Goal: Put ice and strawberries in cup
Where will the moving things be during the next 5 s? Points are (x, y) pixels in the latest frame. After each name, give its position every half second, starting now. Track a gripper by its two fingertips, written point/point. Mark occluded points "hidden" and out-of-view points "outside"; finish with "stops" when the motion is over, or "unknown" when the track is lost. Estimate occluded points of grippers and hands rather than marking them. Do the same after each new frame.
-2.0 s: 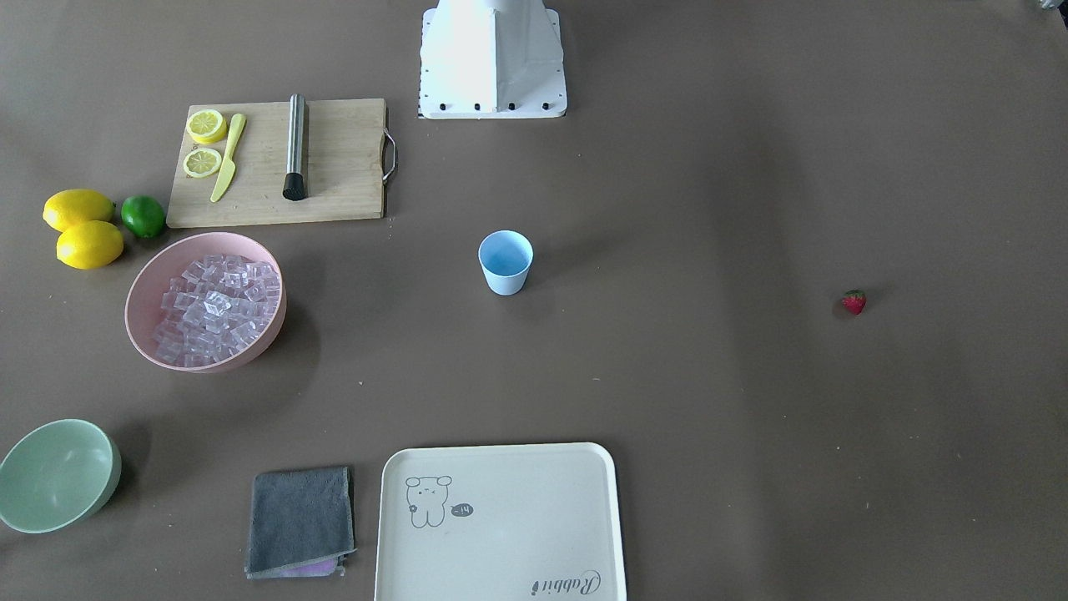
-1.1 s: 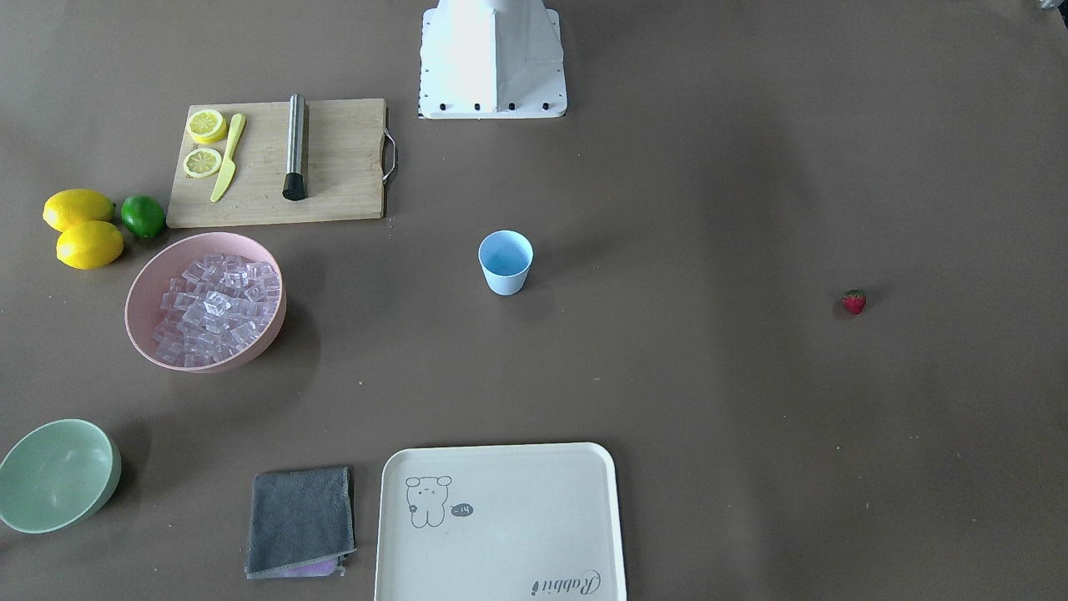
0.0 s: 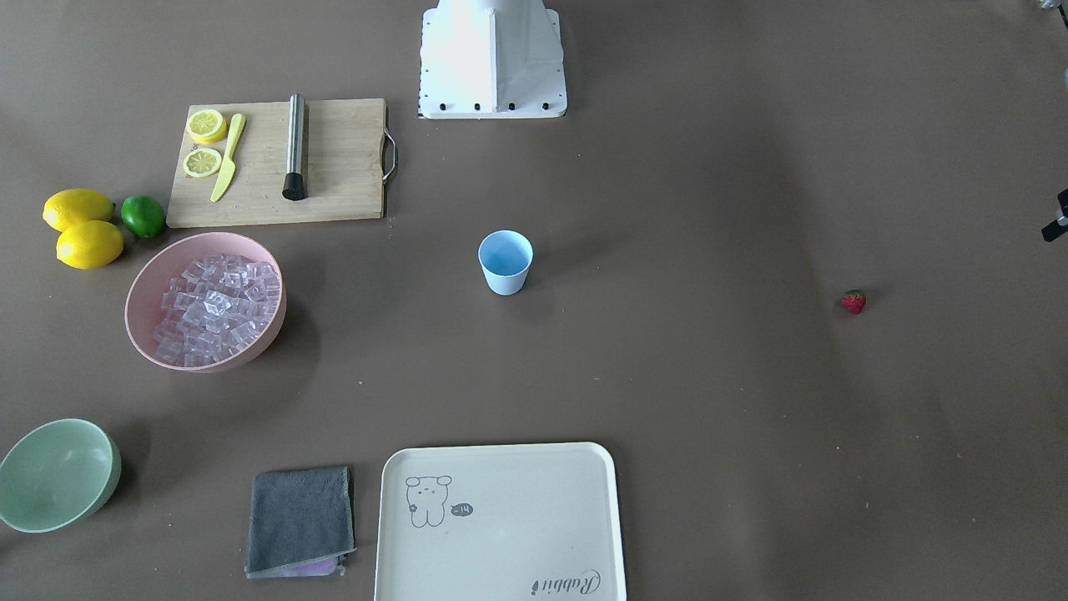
clear ice cube: (217, 304) (217, 304) (217, 304) (217, 304) (217, 304) (216, 305) (216, 307) (275, 289) (359, 263) (420, 244) hidden
robot's right gripper: outside (133, 287)/(66, 288) (232, 292)/(168, 292) (247, 291)/(188, 291) (240, 296)/(194, 298) (240, 307)/(194, 309) (231, 311)/(207, 312) (229, 297)/(213, 297) (314, 277)/(298, 276) (460, 251)/(445, 249) (507, 249)/(492, 248)

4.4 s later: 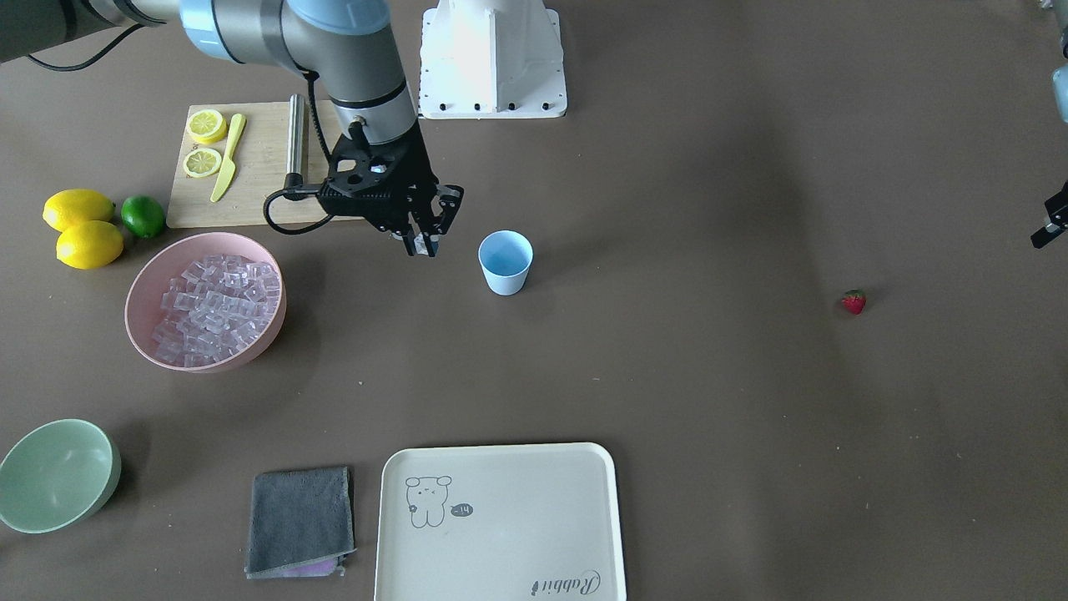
robot's right gripper: (429, 255)/(413, 254) (500, 248)/(484, 246) (510, 251)/(494, 249) (507, 252)/(445, 243) (369, 286)/(299, 283) (266, 301)/(195, 311) (243, 312)/(181, 324) (234, 315)/(178, 330) (231, 313)/(178, 327) (234, 311)/(182, 325) (236, 311)/(191, 323)

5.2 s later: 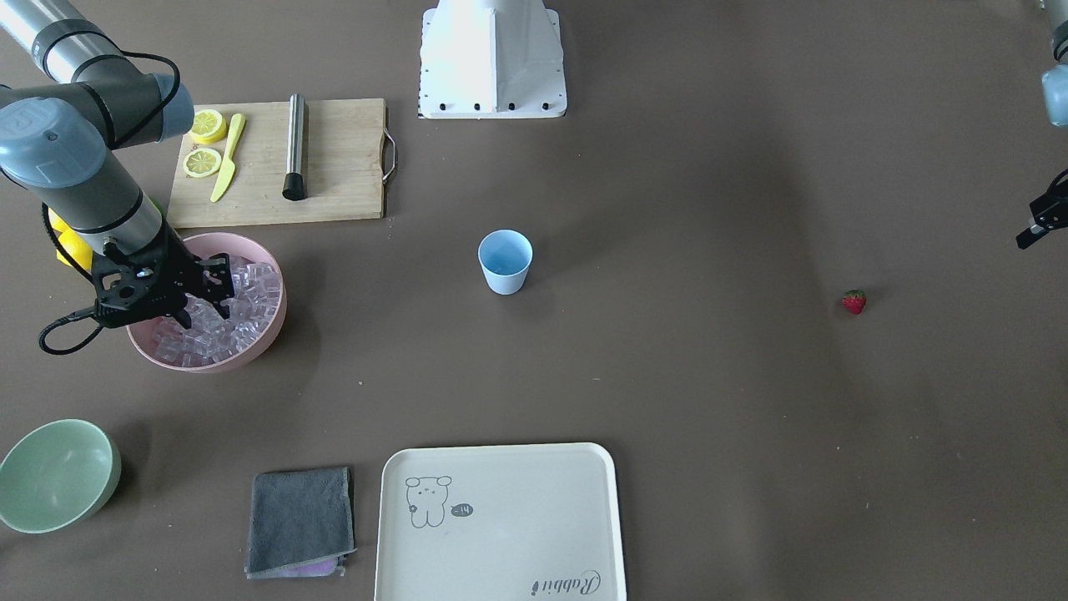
clear ice cube: (202, 314) (228, 303) (254, 293) (280, 282) hidden hidden hidden hidden hidden hidden hidden
robot's left gripper: outside/(1021, 246) outside/(1021, 246) outside/(1021, 246) outside/(1015, 246) outside/(1011, 247) (1066, 271)/(1008, 247) stops
robot's right gripper: (231, 312)/(194, 323) (226, 312)/(208, 317) (231, 302)/(212, 308) (294, 284)/(275, 286) (412, 259)/(394, 259) (497, 251)/(478, 249) (518, 245)/(480, 241) (455, 250)/(391, 246) (341, 288)/(270, 294) (267, 327)/(199, 344) (245, 326)/(179, 347)

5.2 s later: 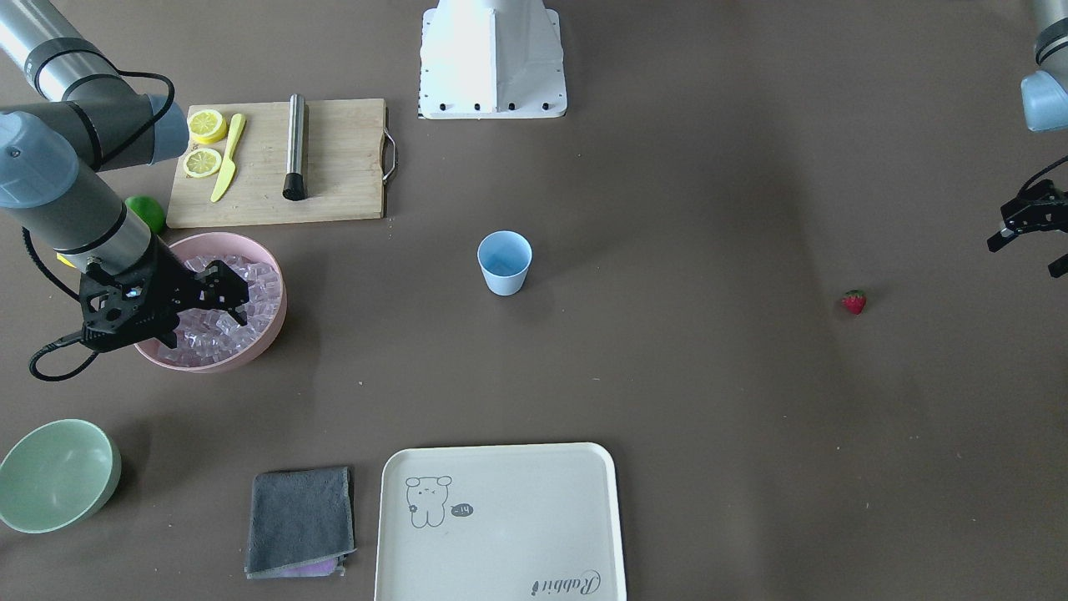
clear ice cube: (232, 321) (232, 321) (232, 320) (234, 320) (235, 319) (273, 302) (314, 284) (358, 267) (413, 254) (467, 242) (498, 240)
robot's right gripper: (244, 322)/(179, 342) (262, 316)/(205, 334) (261, 310)/(206, 327) (260, 309)/(208, 325) (260, 310)/(218, 323) (250, 311)/(235, 316) (275, 288)/(259, 291) (389, 261)/(373, 260) (465, 224)/(449, 221) (502, 232)/(487, 228) (510, 245)/(496, 242)

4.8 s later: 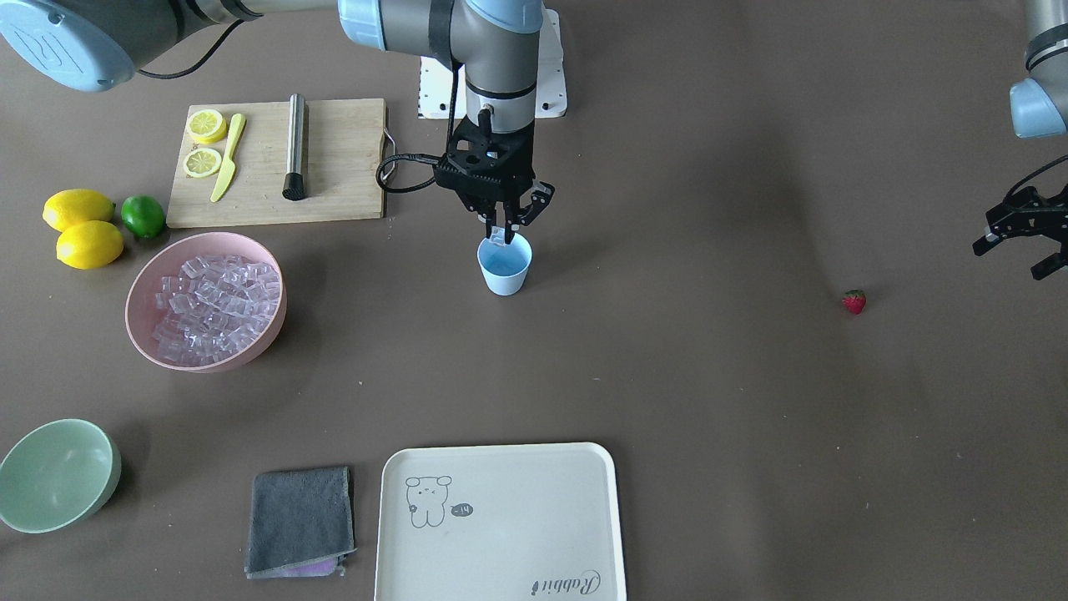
clear ice cube: (497, 235) (500, 245) (503, 254) (506, 264) stops
robot's left gripper: (1034, 276)/(977, 253) (1034, 276)/(977, 253) (1034, 276)/(978, 253) (1034, 277)/(977, 253) (1018, 282)/(960, 259) (942, 289)/(884, 270) (902, 288)/(846, 272) (885, 284)/(830, 272) (880, 296)/(826, 286) (874, 308)/(822, 300) (870, 307)/(827, 299)
robot's right gripper: (508, 241)/(493, 237) (512, 251)/(497, 247) (513, 255)/(498, 252) (509, 252)/(456, 242) (378, 284)/(308, 283) (172, 287)/(91, 304) outside outside outside stops

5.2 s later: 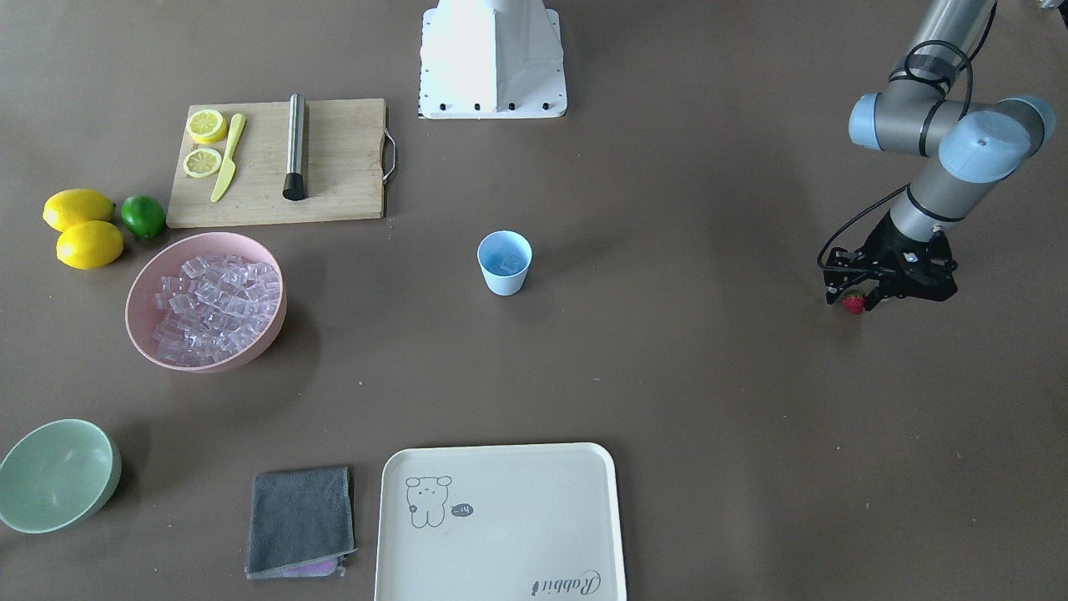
red strawberry: (853, 302) (809, 296) (745, 284) (645, 261) (546, 237) (508, 238) (506, 252) (505, 267) stops
robot's left gripper: (868, 307)/(830, 299) (842, 301)/(823, 296) (722, 285)/(704, 279) (572, 243)/(555, 237) (521, 230)/(504, 223) (531, 232)/(490, 216) (593, 254)/(544, 239) (786, 302)/(731, 287) (1019, 308)/(949, 287) outside outside

